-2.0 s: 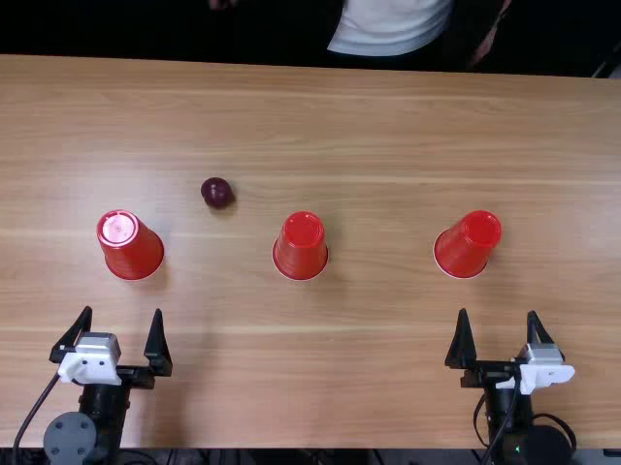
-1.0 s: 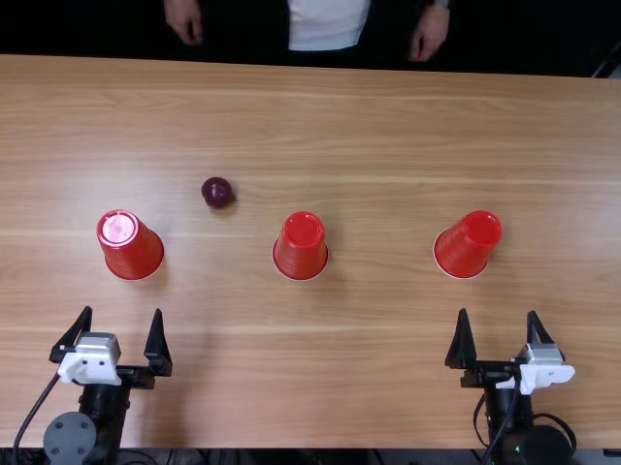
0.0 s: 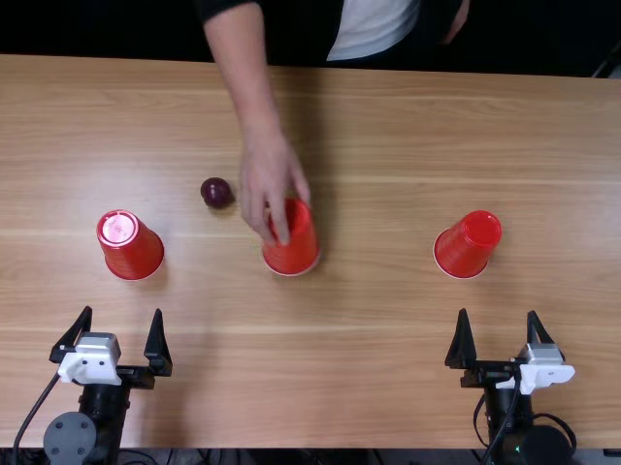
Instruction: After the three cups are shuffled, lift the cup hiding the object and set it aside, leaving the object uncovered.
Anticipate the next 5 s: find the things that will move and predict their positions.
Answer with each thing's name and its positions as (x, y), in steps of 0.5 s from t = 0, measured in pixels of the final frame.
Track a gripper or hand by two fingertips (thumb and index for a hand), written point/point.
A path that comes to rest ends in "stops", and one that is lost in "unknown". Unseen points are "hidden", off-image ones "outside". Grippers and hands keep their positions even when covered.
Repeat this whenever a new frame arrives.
red plastic cup: (290, 238) (230, 196) (258, 214) (304, 245) (306, 247) (314, 254) (396, 261) (443, 262) (448, 256) stops
red plastic cup: (467, 245) (467, 245) (467, 245) (467, 245) (466, 244) (456, 239) (353, 241) (296, 244) (293, 250) (265, 252) (208, 251)
red plastic cup: (130, 245) (130, 245) (130, 245) (130, 245) (130, 245) (130, 245) (130, 245) (130, 245) (130, 245) (167, 244) (247, 242)
hand on the left: (308, 203)/(285, 241) (248, 166)/(221, 198) (273, 183)/(254, 207) (313, 207)/(304, 231) (303, 186)/(299, 214) (314, 190)/(316, 225) (395, 205)/(402, 236) (369, 208)/(372, 237) (221, 197)/(210, 225) (177, 188)/(164, 216) (253, 183)/(252, 211)
hand on the right: (449, 34)/(444, 43) (432, 58)/(437, 63) (442, 53)/(443, 59) (463, 59)/(458, 68) (486, 112)/(503, 136) (449, 180)/(468, 214) (360, 170)/(356, 210) (309, 170)/(296, 211) (303, 182)/(295, 218) (272, 188)/(267, 222) (211, 189)/(207, 224)

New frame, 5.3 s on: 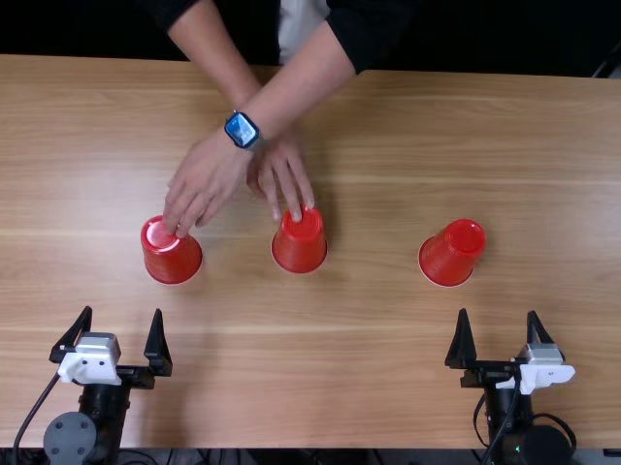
red plastic cup: (300, 240) (293, 263) stops
hand on the left: (304, 179)/(310, 207) (286, 130)/(297, 153) (182, 17)/(173, 23) (183, 21)/(172, 24) (203, 44)/(192, 45) (207, 49)/(196, 49) (206, 48)/(195, 47) (205, 46)/(193, 44) (189, 41)/(179, 40) (205, 37)/(196, 34) (212, 37)/(203, 33)
hand on the right: (171, 190)/(167, 226) (220, 118)/(211, 145) (410, 49)/(415, 55) (430, 49)/(437, 52) (421, 59)/(427, 63) (417, 61)/(423, 65) (413, 59)/(419, 63) (410, 57)/(416, 61) (396, 43)/(403, 47) (409, 45)/(416, 49) (433, 42)/(440, 47)
robot's left gripper: (94, 307)/(160, 310) (95, 307)/(160, 310) (95, 307)/(160, 310) (93, 305)/(159, 309) (70, 299)/(144, 301) (55, 303)/(132, 296) (56, 297)/(132, 289) (61, 303)/(135, 295) stops
robot's right gripper: (464, 309)/(530, 309) (464, 309)/(530, 309) (463, 309)/(530, 309) (463, 309)/(530, 308) (487, 284)/(564, 282) (478, 294)/(553, 287) (475, 288)/(546, 281) (466, 282)/(532, 276) (459, 248)/(522, 244) (447, 229)/(505, 224) (433, 239)/(488, 234)

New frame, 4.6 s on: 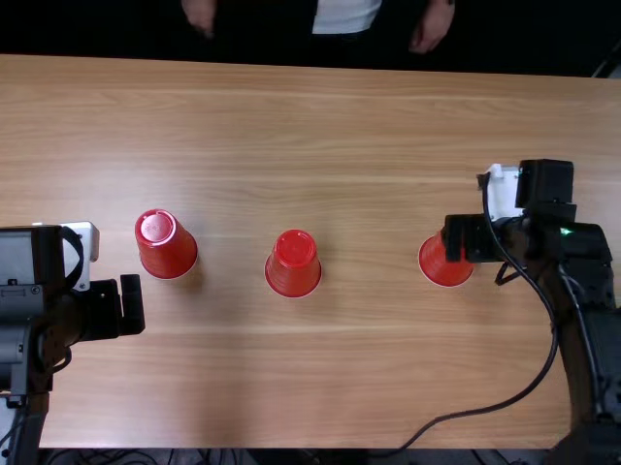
red plastic cup: (451, 253) (451, 253) (453, 250) (468, 245) (505, 248) (511, 276) (507, 289) (502, 296) hidden hidden hidden
hand on the left: (211, 37)/(202, 33) (212, 37)/(203, 33) (207, 43)/(198, 39) (210, 50)/(201, 50) (212, 57)/(203, 58) stops
hand on the right: (413, 47)/(421, 51) (438, 41)/(445, 46) (405, 51)/(412, 55) (409, 50)/(415, 54) (412, 55)/(418, 59) stops
robot's left gripper: (63, 300)/(137, 292) (63, 300)/(137, 292) (63, 300)/(137, 292) (63, 300)/(137, 292) (64, 302)/(137, 294) (63, 302)/(137, 294) (64, 302)/(137, 294) (64, 302)/(137, 294) (60, 303)/(135, 295) (55, 307)/(131, 300) (61, 328)/(139, 325)
robot's right gripper: (441, 231)/(499, 226) (433, 240)/(487, 235) (439, 242)/(473, 239) (451, 225)/(488, 222) (483, 232)/(522, 233) (505, 270)/(542, 277) (493, 276)/(534, 284) (486, 279)/(538, 288) (478, 242)/(541, 243) (416, 265)/(477, 252) (426, 293)/(490, 279)

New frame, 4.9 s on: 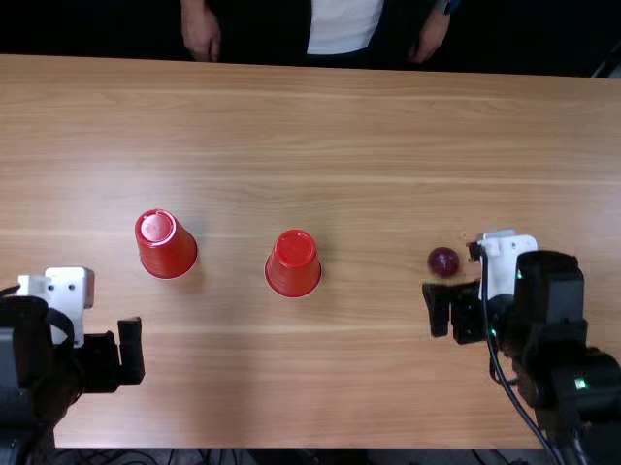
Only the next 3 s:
hand on the right: (410, 58)/(417, 62) (411, 52)/(435, 67) (425, 59)/(448, 68) (425, 54)/(437, 59) (414, 46)/(423, 49) (416, 45)/(424, 49) (420, 45)/(429, 47)
robot's left gripper: (61, 324)/(139, 321) (71, 352)/(144, 350) (66, 359)/(136, 352) (61, 317)/(131, 310) (68, 311)/(136, 305) stops
robot's right gripper: (424, 287)/(487, 273) (438, 318)/(505, 305) (461, 346)/(531, 342) (467, 324)/(539, 319) (461, 309)/(530, 305) (456, 310)/(523, 306) (456, 310)/(523, 306)

